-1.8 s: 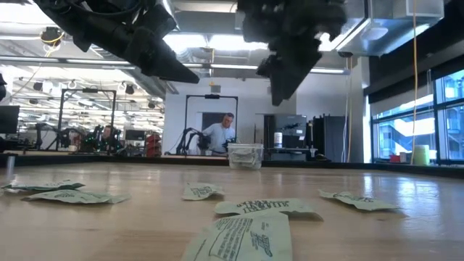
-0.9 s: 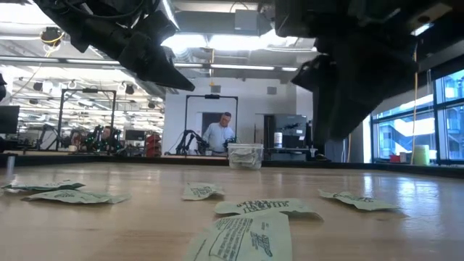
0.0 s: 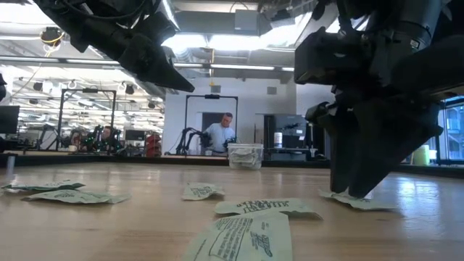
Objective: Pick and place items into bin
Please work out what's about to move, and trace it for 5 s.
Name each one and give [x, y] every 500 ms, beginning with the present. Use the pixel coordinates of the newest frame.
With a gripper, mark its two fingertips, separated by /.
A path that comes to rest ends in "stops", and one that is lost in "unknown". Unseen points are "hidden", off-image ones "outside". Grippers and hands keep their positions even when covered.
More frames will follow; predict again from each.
pale green sachet: [359, 201] [346, 197] [346, 170] [320, 137] [262, 111] [247, 131] [245, 142] [245, 148] stops
robot's left gripper: [193, 90]/[192, 89] [193, 92]/[192, 91] [193, 92]/[192, 91] [193, 92]/[192, 92] [188, 99]/[186, 99] [187, 100]/[186, 100] [187, 100]/[186, 100] [187, 100]/[186, 100] [187, 100]/[186, 99] [159, 102]/[153, 101] [90, 148]/[74, 147]
robot's right gripper: [360, 200]/[341, 195] [361, 221]/[352, 218] [345, 201]/[344, 201] [327, 140]/[326, 140] [254, 115]/[254, 115] [248, 137]/[248, 137] [244, 137]/[244, 137] [243, 137]/[243, 137] [251, 131]/[251, 129] [280, 103]/[280, 104] [279, 92]/[279, 93]

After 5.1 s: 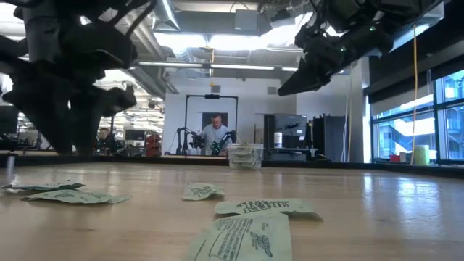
pale green sachet: [44, 186] [45, 187] [68, 174] [189, 107] [243, 111] [244, 127] [245, 144] [245, 148] stops
robot's left gripper: [86, 156]/[69, 155] [75, 186]/[55, 185] [58, 182]/[58, 182] [195, 101]/[195, 101] [243, 111]/[243, 111] [242, 139]/[242, 139] [236, 122]/[237, 124] [206, 86]/[200, 83] [144, 116]/[127, 112] [85, 175]/[59, 175] [68, 191]/[58, 191]
robot's right gripper: [278, 93]/[278, 94] [277, 115]/[277, 116] [277, 117]/[277, 117] [278, 118]/[278, 119] [290, 130]/[290, 130] [292, 132]/[292, 132] [294, 134]/[294, 134] [306, 142]/[306, 143] [312, 152]/[312, 153] [310, 151]/[311, 152] [308, 148]/[309, 149]

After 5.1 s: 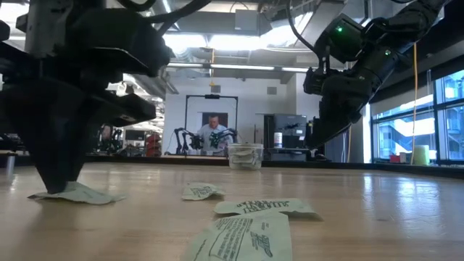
pale green sachet: [76, 194] [196, 113] [232, 112] [244, 138] [246, 145] stops
pale green sachet: [202, 191] [202, 191] [202, 191] [202, 191] [202, 191] [202, 191] [202, 191] [203, 191] [207, 184] [224, 156] [240, 127]
robot's left gripper: [62, 189]/[59, 189] [188, 116]/[188, 116] [230, 114]/[230, 114] [241, 141]/[241, 141] [232, 135]/[233, 135] [217, 127]/[208, 125] [216, 151]/[204, 151] [216, 165]/[202, 165] [207, 188]/[194, 188] [190, 185]/[189, 185] [233, 122]/[232, 122]
robot's right gripper: [308, 148]/[309, 149] [309, 148]/[309, 149] [307, 147]/[307, 148] [312, 152]/[312, 152] [317, 155]/[317, 156] stops

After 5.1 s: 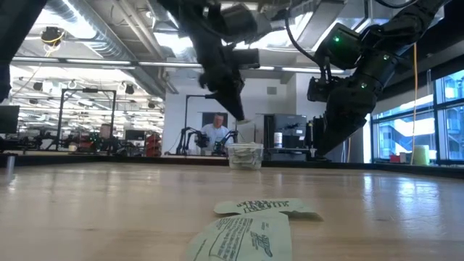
pale green sachet: [244, 121] [244, 136] [245, 145] stops
robot's left gripper: [241, 121]/[240, 121] [241, 141]/[241, 141] [237, 141]/[237, 142] [249, 99]/[249, 99] [232, 78]/[229, 75] [198, 72]/[194, 69] [165, 73]/[161, 70] [163, 70]/[159, 68] [162, 77]/[158, 74] [161, 81]/[158, 79] [162, 82]/[158, 81]
robot's right gripper: [318, 156]/[318, 156] [318, 156]/[317, 156] [317, 155]/[317, 156] [318, 156]/[318, 156] [318, 156]/[318, 156] [284, 123]/[283, 124] [263, 70]/[261, 72] [261, 109]/[256, 113] [283, 175]/[278, 175] [295, 212]/[288, 209] [294, 211]/[290, 209]

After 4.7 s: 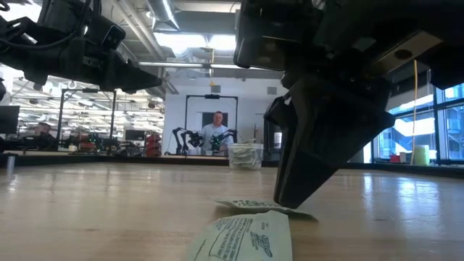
pale green sachet: [264, 207] [259, 198] [256, 192] [254, 187] [252, 185] [252, 185] [254, 186] [248, 159] [243, 133] [241, 123] [245, 139]
robot's right gripper: [297, 213]/[290, 210] [287, 208]/[285, 207] [278, 197]/[278, 197] [270, 181]/[269, 180] [264, 168]/[263, 166] [267, 167]/[265, 165] [276, 200]/[273, 196] [279, 190]/[279, 189] [261, 94]/[261, 94] [252, 129]/[252, 129] [255, 142]/[255, 142]

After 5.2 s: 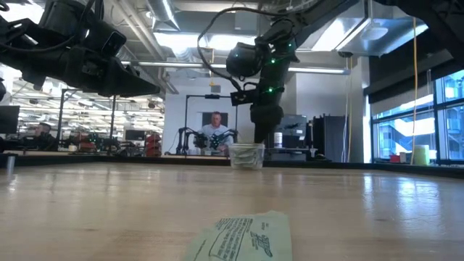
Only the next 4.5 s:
pale green sachet: [241, 241] [241, 241] [241, 241] [241, 241] [241, 241] [241, 248] [244, 248] [254, 250] hidden hidden
robot's right gripper: [257, 145]/[257, 145] [254, 142]/[254, 140] [248, 125]/[247, 124] [232, 79]/[230, 84] [212, 165]/[210, 165] [234, 259]/[235, 244] [245, 259]/[246, 255] outside outside [265, 115]/[265, 115]

